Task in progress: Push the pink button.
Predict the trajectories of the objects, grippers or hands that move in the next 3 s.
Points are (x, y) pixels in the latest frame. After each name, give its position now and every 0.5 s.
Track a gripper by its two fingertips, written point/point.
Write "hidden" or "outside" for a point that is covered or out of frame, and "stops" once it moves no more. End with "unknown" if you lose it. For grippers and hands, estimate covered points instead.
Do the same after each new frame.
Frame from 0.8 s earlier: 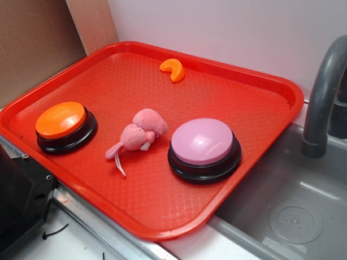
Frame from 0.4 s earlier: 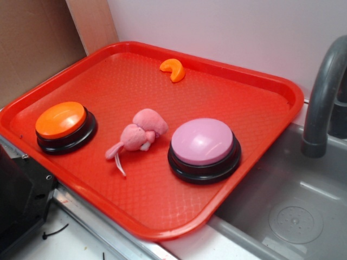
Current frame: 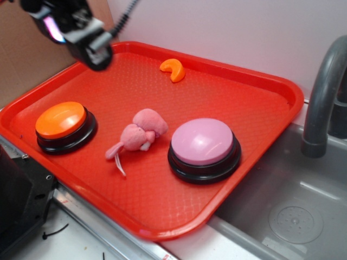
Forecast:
robot's right gripper: (79, 49)/(108, 69) (151, 108)/(179, 135) (169, 124)/(194, 151) (177, 127)/(201, 155) (159, 80)/(185, 106) (143, 53)/(170, 77) (127, 36)/(155, 58)

